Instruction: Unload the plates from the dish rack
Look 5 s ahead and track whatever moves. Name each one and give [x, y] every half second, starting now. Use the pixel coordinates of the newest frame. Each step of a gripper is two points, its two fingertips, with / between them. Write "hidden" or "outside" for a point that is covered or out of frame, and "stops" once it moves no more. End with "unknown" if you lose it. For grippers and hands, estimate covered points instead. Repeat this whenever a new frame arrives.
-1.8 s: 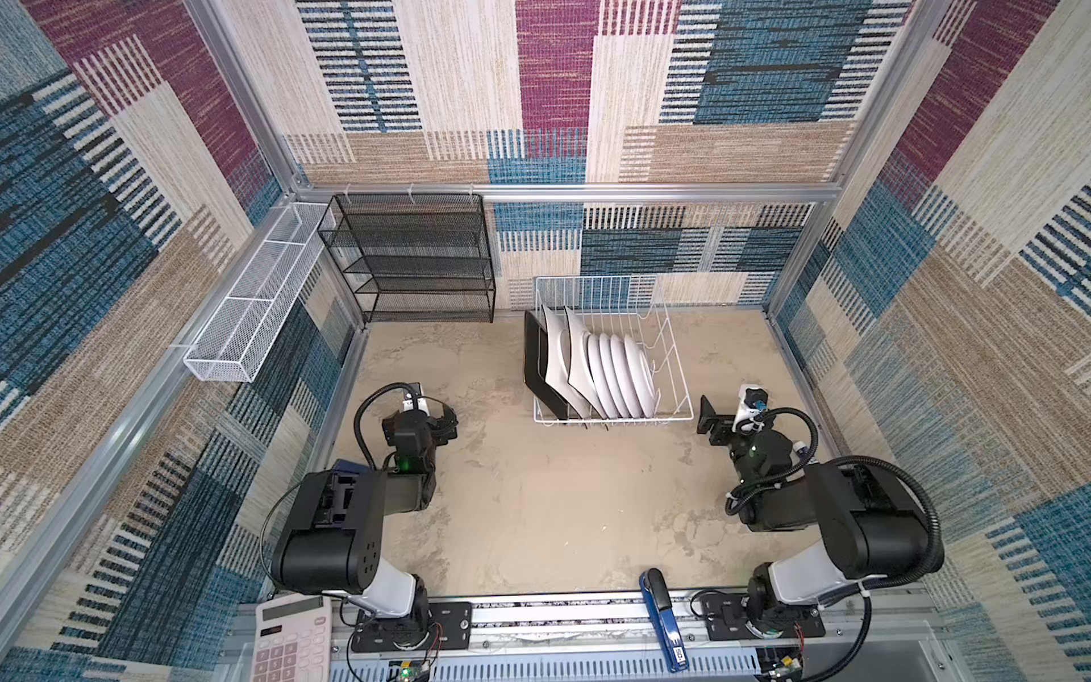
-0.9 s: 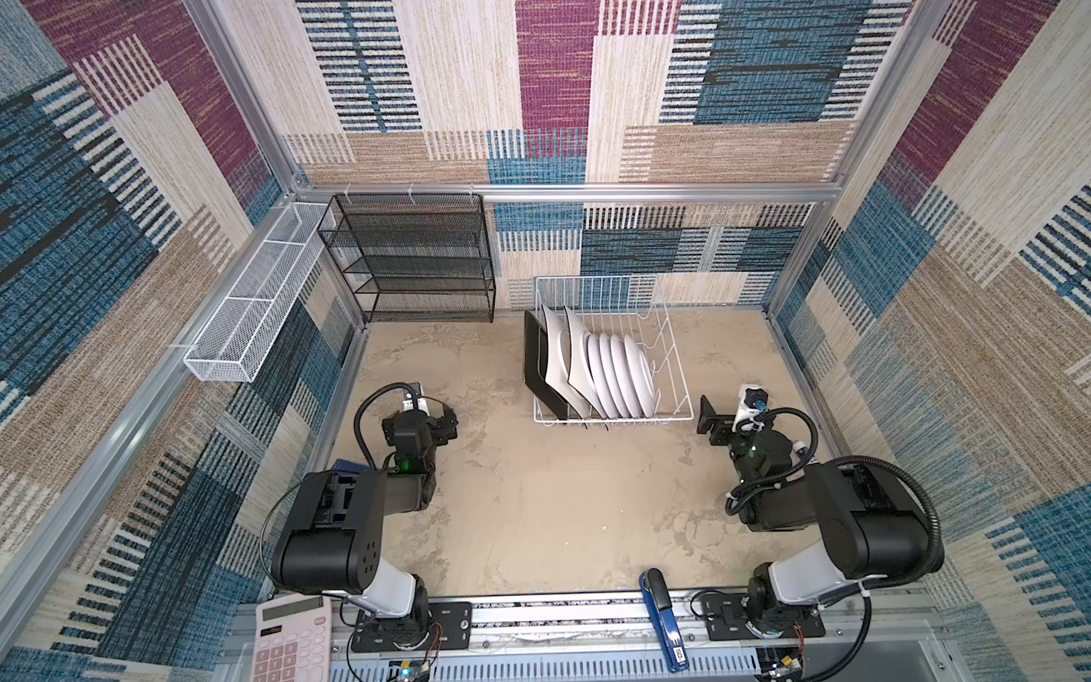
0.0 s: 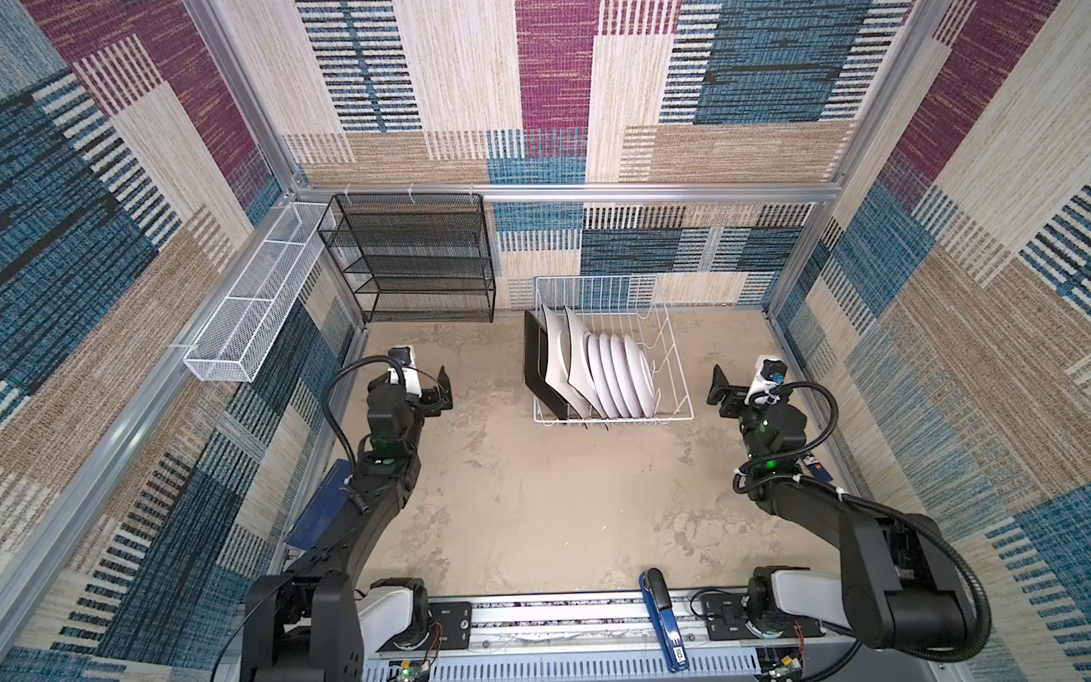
robot's left gripper: [394, 373]/[441, 370] [417, 337]/[462, 337] [491, 347]/[528, 347] [519, 362]/[549, 360] [523, 359]/[552, 356] [511, 351]/[539, 348] [511, 360]/[535, 356] [522, 360]/[544, 356] [528, 363]/[545, 359] stops
robot's right gripper: [718, 367]/[764, 372] [705, 344]/[748, 344] [675, 345]/[709, 334] [649, 356]/[680, 342] stops

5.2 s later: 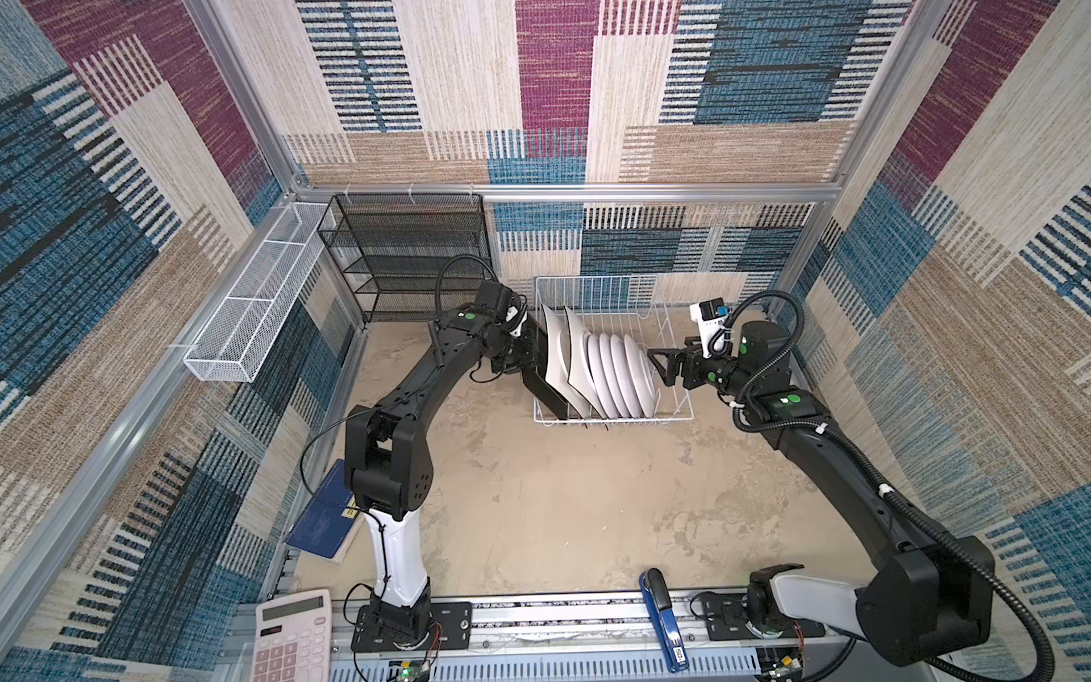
black square plate: [544, 365] [540, 365] [540, 365] [537, 358] [527, 348] [506, 326] [489, 309] [525, 332] [551, 337] [565, 335] [566, 333]
robot's left gripper: [534, 364]/[543, 361] [538, 363]/[543, 361] [538, 365]/[543, 362] [534, 356]/[539, 353] [525, 348]/[531, 346] [503, 330]/[509, 329] [485, 326]/[492, 328] [514, 356]/[518, 362] [533, 356]/[535, 362] [550, 355]/[550, 361] [553, 353]/[554, 359]
robot's right gripper: [649, 352]/[684, 341] [650, 351]/[686, 339] [651, 350]/[688, 338] [651, 348]/[687, 337] [651, 346]/[687, 335] [648, 339]/[680, 331] [642, 320]/[668, 321] [638, 309]/[660, 314] [618, 310]/[637, 321] [596, 321]/[613, 332] [587, 332]/[596, 339]

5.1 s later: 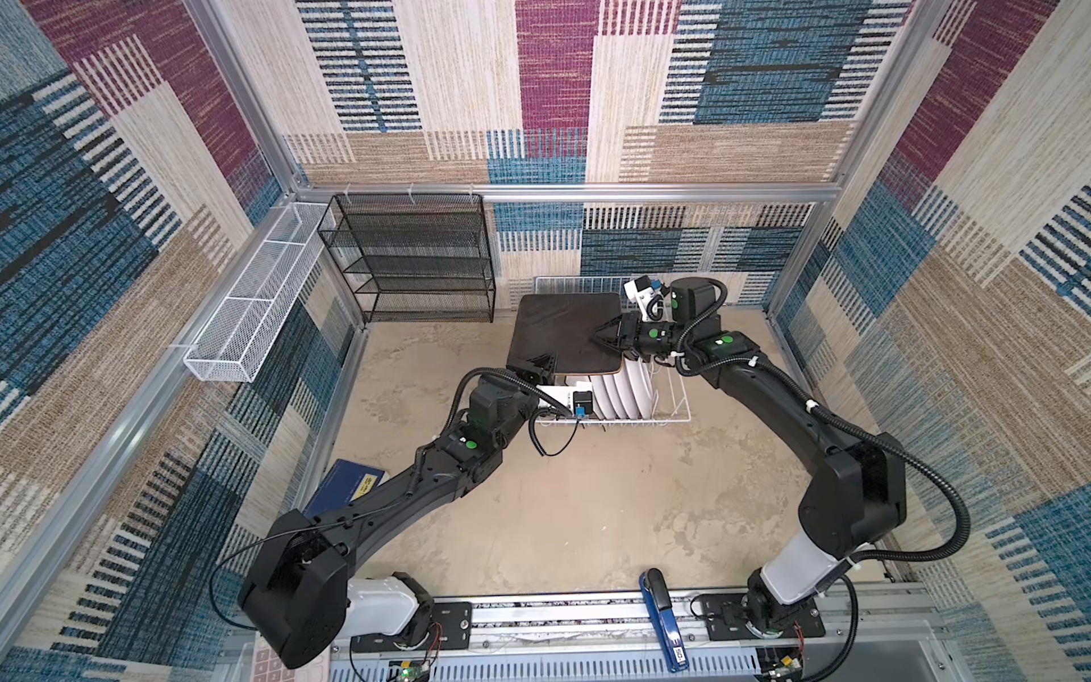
black square plate: [566, 332] [568, 325] [571, 320] [589, 309] [608, 299] [604, 310] [599, 311] [591, 313] [580, 315] [578, 314] [570, 315]
robot's left gripper: [553, 353]/[554, 358] [554, 348]/[555, 353] [552, 336]/[556, 352] [538, 324]/[553, 353] [497, 288]/[540, 320] [491, 291]/[532, 303] [511, 317]/[540, 313] [544, 320]/[559, 313] [554, 325]/[559, 322] [554, 324]/[556, 323] [544, 321]/[546, 320]
robot's right gripper: [588, 333]/[595, 339] [593, 329]/[595, 331] [598, 320]/[601, 323] [617, 306]/[619, 309] [634, 298]/[637, 301] [633, 309]/[635, 312] [626, 310]/[627, 312] [619, 314]/[619, 316] [604, 314]/[605, 316] [603, 312]/[603, 314] [610, 292]/[621, 299]

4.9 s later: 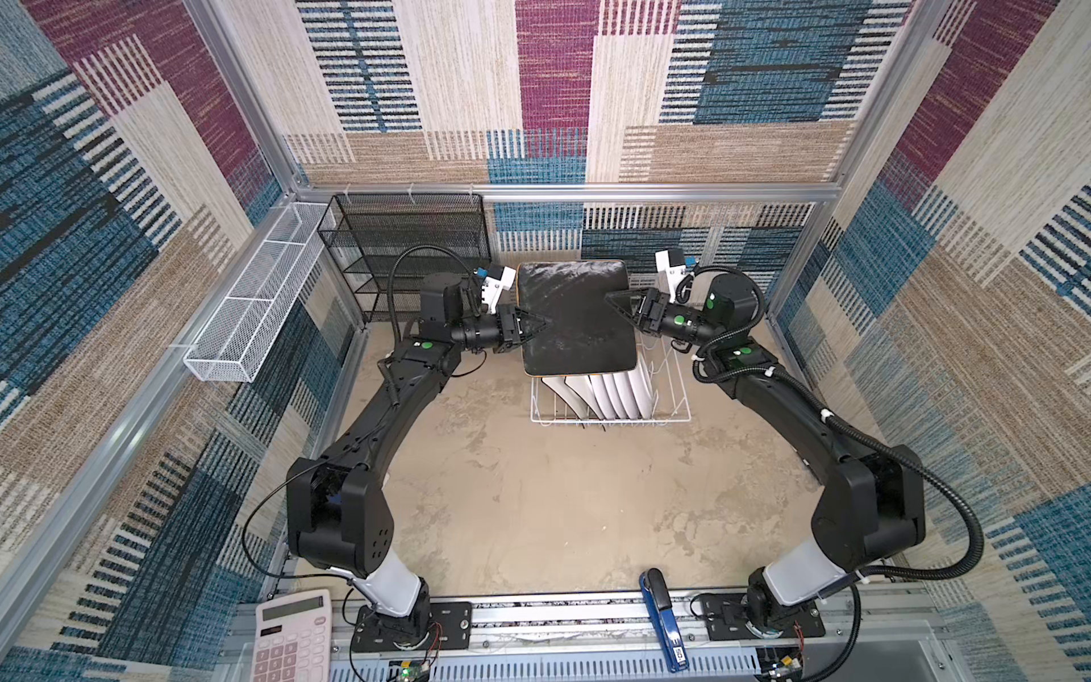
black square plate: [576, 317] [547, 309] [493, 331] [469, 350] [468, 361] [468, 374] [467, 385] [465, 389] [463, 393] [467, 397] [471, 399]
robot's left gripper: [549, 323]/[551, 322] [521, 315]/[524, 314] [469, 333]/[475, 332] [444, 349]/[450, 349] [451, 359]/[455, 358] [450, 373]/[454, 372] [449, 387]/[452, 386] [445, 392]/[449, 389] [440, 399]/[447, 394] [436, 406]/[446, 400] [434, 412]/[447, 403]
robot's right gripper: [606, 296]/[614, 304] [622, 295]/[649, 292] [615, 333]/[652, 316] [612, 350]/[649, 329] [608, 352]/[643, 334] stops

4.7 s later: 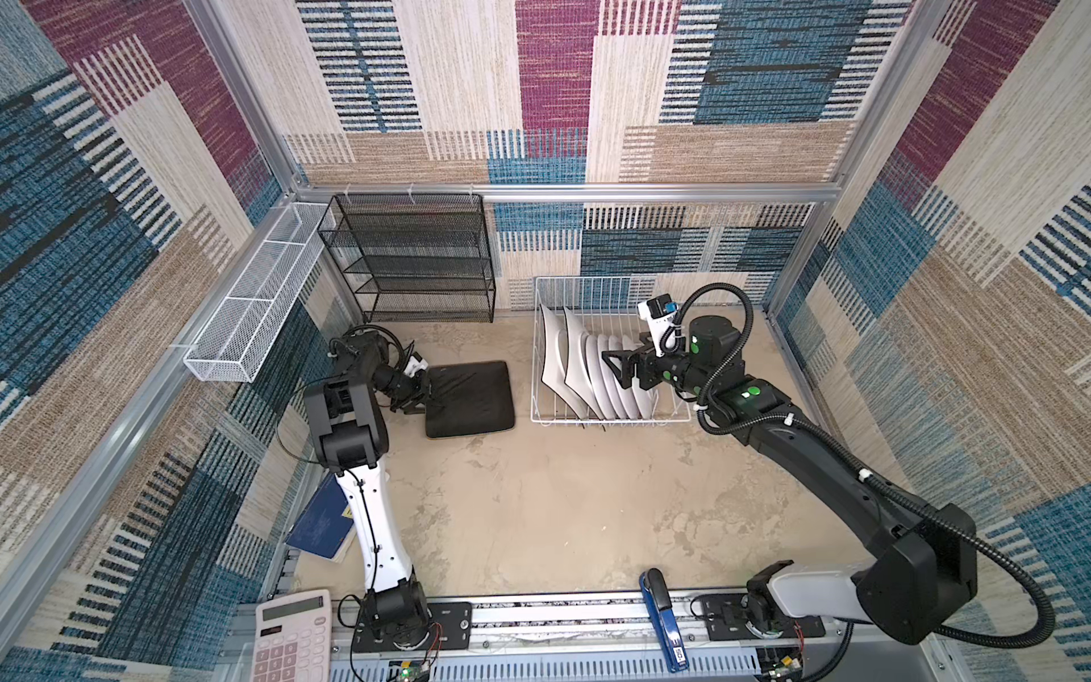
robot's left gripper: [436, 412]/[446, 405] [430, 411]/[445, 401] [420, 398]/[438, 387] [444, 359]/[465, 349] [506, 351]/[532, 349] [535, 355]/[553, 353] [549, 358]/[564, 355] [554, 361]/[565, 358] [558, 361]/[563, 359] [557, 360]/[561, 359] [555, 350]/[559, 348]

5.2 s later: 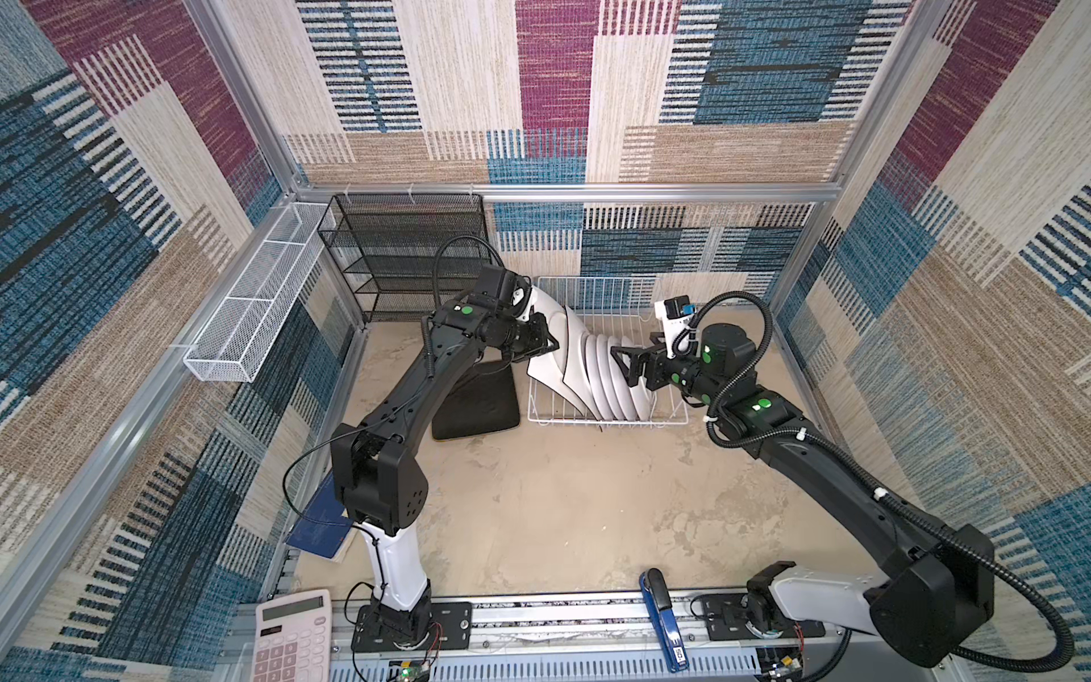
white square plate: [549, 350] [542, 341] [522, 329] [511, 330] [505, 338] [513, 343] [522, 348] [527, 344] [528, 338] stops
robot's left gripper: [554, 347]/[559, 345] [543, 343]/[548, 341] [523, 338]/[528, 337] [499, 335]/[505, 336] [493, 356]/[498, 360] [495, 360]/[500, 365] [503, 371]/[506, 377] [509, 363]/[512, 369] [515, 361]/[517, 367] [515, 359]/[517, 364] [512, 351]/[517, 364]
robot's right gripper: [612, 350]/[649, 337] [613, 353]/[650, 340] [609, 355]/[645, 342] [600, 349]/[633, 338] [583, 330]/[609, 325] [575, 297]/[593, 302] [562, 303]/[579, 315] [556, 319]/[570, 331] [554, 330]/[564, 339] stops

